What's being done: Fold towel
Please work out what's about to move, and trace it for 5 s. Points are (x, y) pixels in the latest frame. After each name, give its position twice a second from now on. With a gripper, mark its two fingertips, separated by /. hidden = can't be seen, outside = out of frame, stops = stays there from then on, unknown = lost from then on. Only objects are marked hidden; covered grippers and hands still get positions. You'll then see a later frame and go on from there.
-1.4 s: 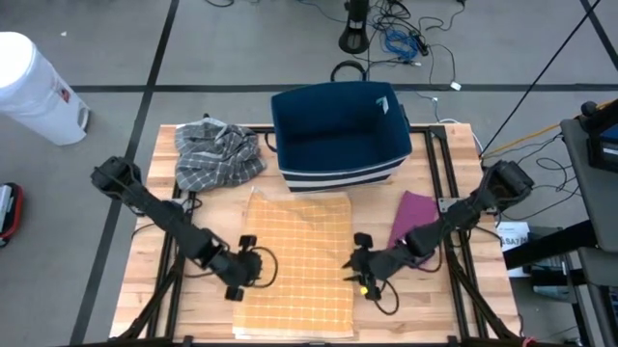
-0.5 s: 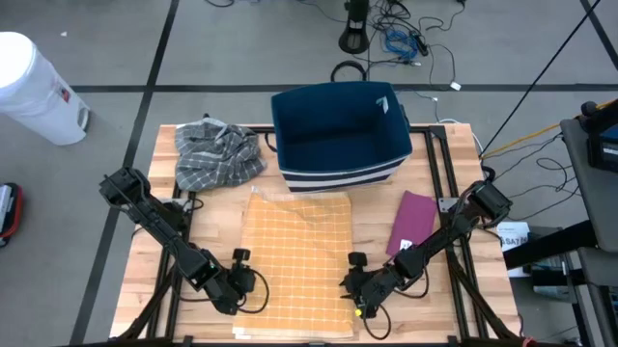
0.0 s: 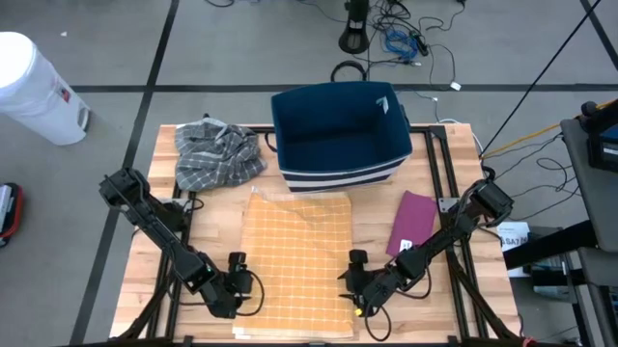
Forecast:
orange checked towel: (296, 266) (297, 265) (297, 265) (299, 261) (304, 254) (313, 270) (317, 278) (316, 268) (316, 255) (316, 248) (316, 250)
robot's left gripper: (254, 279)/(250, 297) (255, 278)/(253, 295) (254, 281)/(253, 291) (253, 287)/(253, 287) (263, 282)/(263, 283) (260, 279)/(260, 279) (260, 278)/(260, 278) (266, 254)/(266, 254) (268, 222)/(268, 222) (264, 264)/(264, 264) (269, 250)/(269, 250)
robot's right gripper: (339, 295)/(338, 279) (342, 295)/(341, 280) (341, 288)/(341, 279) (346, 282)/(346, 282) (346, 272)/(346, 272) (364, 275)/(364, 275) (378, 269)/(378, 269) (375, 248)/(375, 248) (371, 225)/(371, 225) (373, 269)/(373, 269) (362, 253)/(362, 253)

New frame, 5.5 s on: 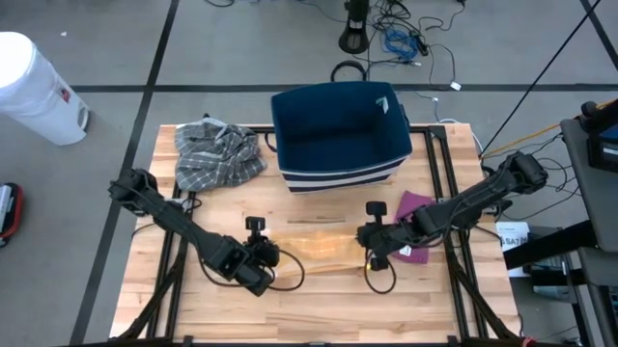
orange checked towel: (317, 251) (317, 246) (317, 246) (317, 246) (317, 246) (316, 247) (315, 248) (315, 249) (315, 249) (308, 250) (293, 254)
robot's left gripper: (273, 241)/(273, 243) (275, 229)/(275, 239) (275, 254)/(273, 265) (275, 257)/(273, 268) (274, 258)/(273, 268) (271, 258)/(269, 269) (264, 257)/(263, 268) (267, 265)/(265, 276) (277, 254)/(276, 265) (299, 253)/(297, 265) (314, 264)/(312, 277)
robot's right gripper: (356, 237)/(356, 237) (364, 224)/(366, 211) (362, 257)/(362, 246) (366, 259)/(365, 251) (363, 255)/(362, 249) (363, 256)/(363, 251) (366, 268)/(365, 262) (364, 275)/(361, 257) (364, 270)/(362, 255) (352, 267)/(352, 266) (334, 272)/(334, 272)

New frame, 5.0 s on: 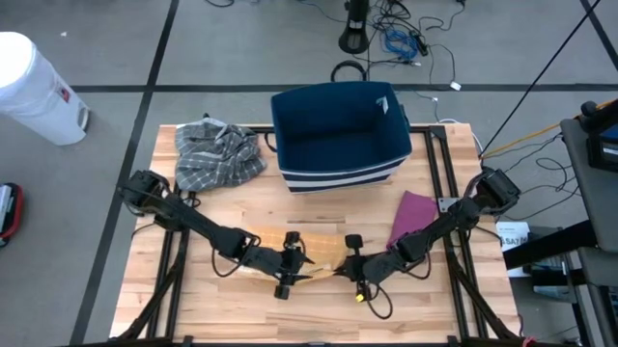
orange checked towel: (293, 254) (283, 251) (281, 251) (281, 251) (282, 253) (283, 257) (283, 259) (283, 259) (288, 263) (292, 272) (295, 280)
robot's left gripper: (314, 264)/(312, 277) (325, 271)/(322, 286) (324, 264)/(322, 279) (320, 260)/(319, 269) (317, 269)/(317, 269) (315, 277)/(315, 277) (315, 278)/(314, 278) (316, 279)/(315, 279) (317, 290)/(317, 290) (319, 299)/(319, 300) (304, 315)/(304, 315)
robot's right gripper: (334, 272)/(334, 272) (327, 270)/(327, 270) (322, 269)/(322, 269) (320, 278)/(320, 277) (332, 289)/(328, 274) (344, 273)/(341, 256) (342, 270)/(338, 254) (336, 270)/(334, 261) (345, 271)/(345, 271) (357, 296)/(357, 296) (366, 327)/(366, 326)

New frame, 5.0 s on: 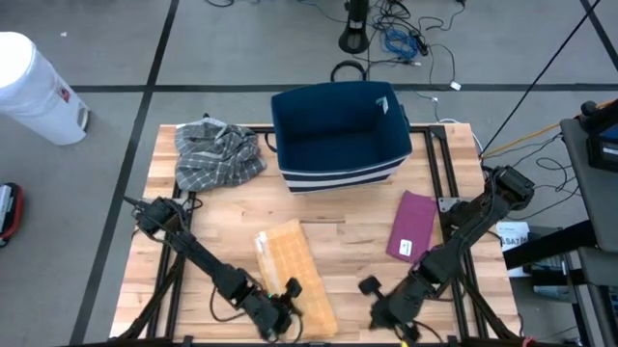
orange checked towel: (295, 280) (288, 280) (288, 280) (288, 280) (288, 280) (288, 280) (293, 275) (300, 269) (301, 273) (301, 269) (300, 268)
robot's left gripper: (304, 315)/(304, 315) (300, 318)/(299, 318) (303, 316)/(303, 317) (303, 317)/(303, 317) (304, 315)/(304, 315) (305, 313)/(305, 314) (304, 314)/(304, 314) (305, 305)/(304, 305) (314, 307)/(314, 307) (316, 297)/(316, 297) (311, 295)/(311, 295)
robot's right gripper: (366, 327)/(366, 326) (339, 303)/(339, 302) (326, 279)/(326, 279) (309, 271)/(309, 271) (298, 276)/(298, 276) (295, 271)/(295, 271) (301, 266)/(301, 266) (314, 266)/(314, 266) (318, 265)/(318, 265) (320, 267)/(320, 267) (318, 248)/(318, 248)

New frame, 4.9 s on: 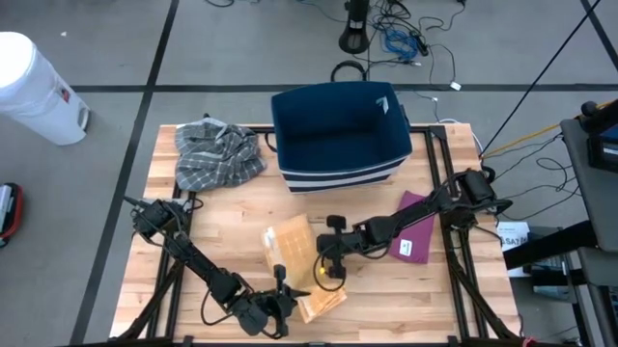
robot's left gripper: (311, 294)/(311, 295) (310, 296)/(310, 296) (310, 295)/(310, 296) (309, 301)/(308, 305) (304, 305)/(302, 313) (301, 309)/(299, 316) (302, 311)/(299, 319) (307, 312)/(304, 320) (304, 320)/(304, 320) (303, 320)/(303, 320) (306, 307)/(306, 307)
robot's right gripper: (319, 251)/(319, 251) (301, 242)/(301, 242) (289, 243)/(289, 243) (295, 242)/(295, 242) (303, 239)/(303, 239) (310, 230)/(310, 230) (310, 230)/(310, 230) (310, 230)/(310, 230) (310, 230)/(310, 230) (320, 248)/(318, 239) (338, 299)/(333, 286)

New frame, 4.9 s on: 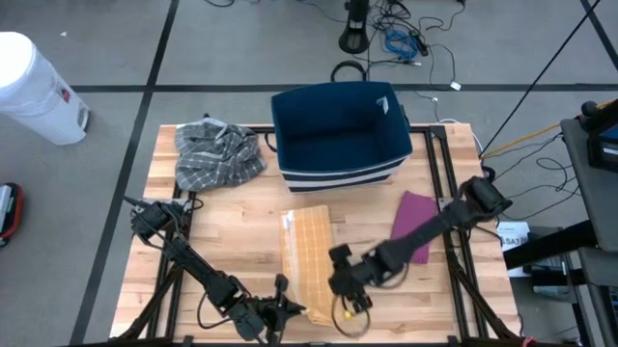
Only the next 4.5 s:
orange checked towel: (310, 264) (310, 261) (310, 258) stops
robot's left gripper: (305, 311)/(305, 311) (309, 292)/(309, 292) (312, 281)/(312, 281) (315, 278)/(315, 278) (315, 278)/(315, 278) (315, 278)/(315, 278) (318, 277)/(318, 277) (316, 278)/(316, 278) (316, 280)/(316, 280) (313, 289)/(313, 289)
robot's right gripper: (336, 291)/(331, 278) (337, 313)/(332, 299) (337, 313)/(334, 298) (331, 290)/(334, 276) (318, 285)/(321, 271) (314, 284)/(318, 270) (315, 288)/(319, 275) (328, 297)/(330, 290) (335, 299)/(336, 293) (344, 304)/(343, 303)

